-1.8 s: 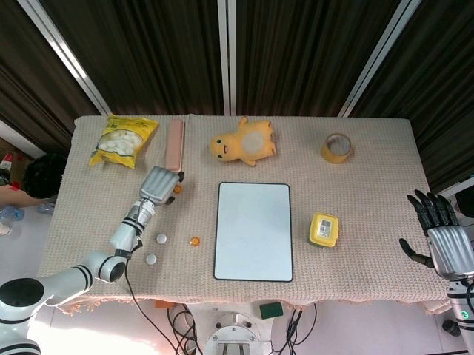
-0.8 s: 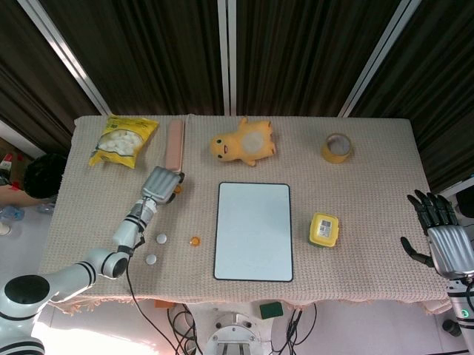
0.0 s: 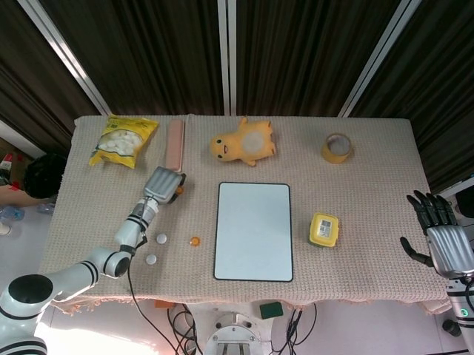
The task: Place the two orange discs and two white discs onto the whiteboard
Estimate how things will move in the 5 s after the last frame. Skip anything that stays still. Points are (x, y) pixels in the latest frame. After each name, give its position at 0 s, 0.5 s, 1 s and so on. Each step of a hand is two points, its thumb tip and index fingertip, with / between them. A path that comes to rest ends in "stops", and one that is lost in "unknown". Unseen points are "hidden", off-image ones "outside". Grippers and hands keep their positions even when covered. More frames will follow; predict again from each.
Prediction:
orange disc: (179, 190) (193, 194) (235, 202) (253, 206) stops
left robot hand: (177, 195)/(181, 185) (192, 198)/(196, 189) (233, 206)/(239, 198) (249, 209)/(256, 201) (238, 215)/(245, 206) (204, 235)/(212, 223) (188, 247)/(200, 231) (190, 249)/(203, 231) (192, 247)/(202, 233) stops

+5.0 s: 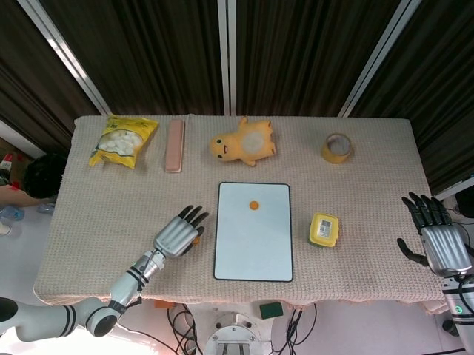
orange disc: (195, 240) (210, 223) (232, 213) (245, 206) stops
left robot hand: (193, 244)/(200, 234) (207, 228)/(216, 217) (229, 218)/(237, 208) (242, 210)/(250, 200) (242, 207)/(250, 197) (241, 207)/(249, 198) (242, 208)/(250, 199) (243, 209)/(251, 200) (244, 209)/(252, 200) (242, 210)/(253, 198) (235, 210)/(248, 194)
right robot hand: (398, 239)/(402, 197) (399, 238)/(404, 197) (405, 236)/(411, 195) (409, 235)/(416, 194) stops
bystander's human hand: outside outside outside (39, 153)/(39, 161) (42, 172)/(42, 180) (8, 236)/(7, 245) outside (21, 202)/(17, 213) (26, 194)/(20, 206) (25, 192)/(19, 203) (24, 193)/(20, 201)

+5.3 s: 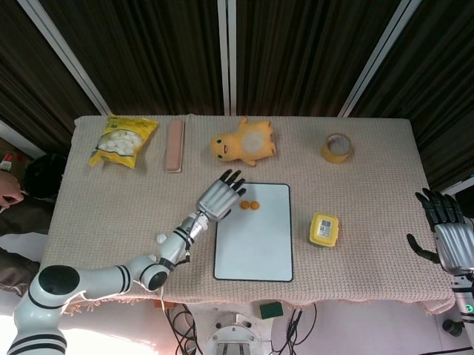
white disc: (161, 239) (161, 239) (161, 239) (161, 239) (161, 239) (161, 239) (162, 240) (170, 235) (199, 215) (236, 200) (252, 196)
left robot hand: (230, 210)/(244, 192) (164, 233)/(176, 212) (149, 246)/(157, 226) (152, 248)/(160, 231) (157, 246)/(164, 231) (159, 245)/(164, 233) (159, 244)/(163, 234) (167, 239)/(171, 228) (195, 219)/(199, 208) (232, 203)/(237, 195) (247, 199)/(253, 190)
bystander's human hand: (24, 193)/(21, 200) (24, 192)/(21, 200) (24, 193)/(18, 199) (21, 193)/(16, 205) (16, 194)/(13, 215) outside outside outside outside outside outside

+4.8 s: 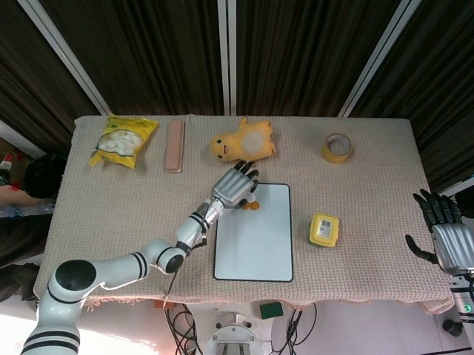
white disc: hidden hidden hidden hidden hidden (151, 260) (151, 259) (152, 258) (152, 257) (151, 258) (164, 245)
left robot hand: (246, 200)/(252, 192) (250, 196)/(255, 187) (250, 195)/(255, 186) (248, 194)/(257, 181) (227, 208)/(236, 194) (168, 234)/(176, 219) (154, 258)/(161, 244) (151, 261)/(157, 248) (150, 263)/(155, 250) (150, 263)/(153, 251) (162, 250)/(166, 239)
right robot hand: (407, 235)/(413, 194) (407, 234)/(415, 193) (408, 234)/(415, 192) (408, 234)/(416, 193) (406, 233)/(413, 192) (401, 232)/(407, 191) (400, 232)/(405, 191) (399, 232)/(405, 191) (399, 233)/(404, 192) stops

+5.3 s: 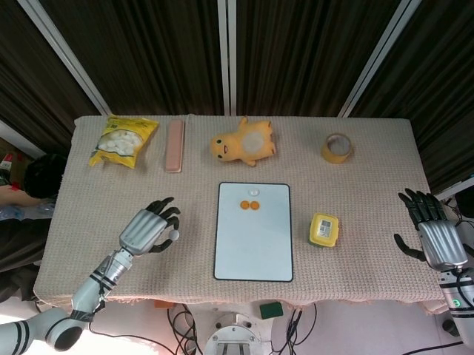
white disc: (174, 235) (219, 206) (237, 194) (241, 192) (240, 189) (240, 190) (242, 190) stops
left robot hand: (171, 240)/(176, 229) (215, 210)/(221, 200) (234, 198)/(240, 188) (238, 196)/(244, 186) (237, 194)/(242, 184) (238, 195)/(242, 185) (240, 196)/(244, 185) (242, 196)/(246, 186) (243, 195)/(247, 186) (241, 196)/(247, 186) (237, 197)/(248, 182)
right robot hand: (396, 234)/(399, 194) (399, 234)/(403, 193) (402, 235)/(407, 193) stops

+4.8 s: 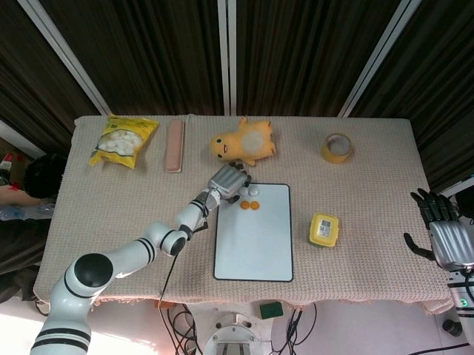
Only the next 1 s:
left robot hand: (239, 197)/(247, 186) (234, 197)/(249, 177) (201, 199)/(213, 175)
right robot hand: (405, 234)/(411, 193) (401, 234)/(407, 193) (397, 237)/(401, 196)

